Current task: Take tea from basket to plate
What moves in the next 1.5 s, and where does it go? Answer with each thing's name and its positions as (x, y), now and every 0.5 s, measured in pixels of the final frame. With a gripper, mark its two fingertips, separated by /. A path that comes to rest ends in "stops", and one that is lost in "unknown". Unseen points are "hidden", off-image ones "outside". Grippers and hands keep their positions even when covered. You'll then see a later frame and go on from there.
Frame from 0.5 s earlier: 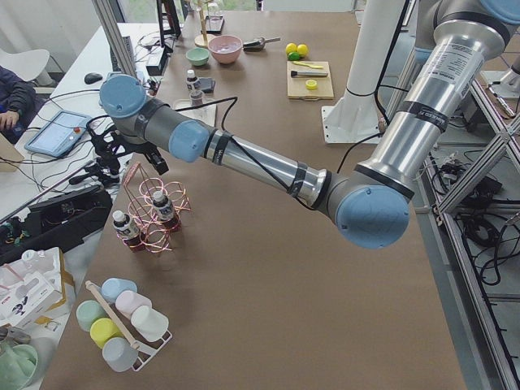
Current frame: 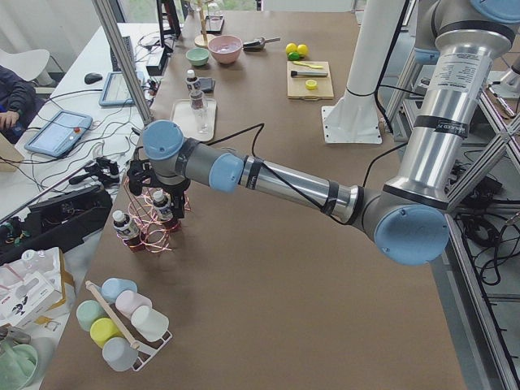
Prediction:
robot's left gripper: (181, 210)/(180, 183) (191, 262)/(199, 235) (206, 297)/(215, 268) (211, 312)/(218, 281)

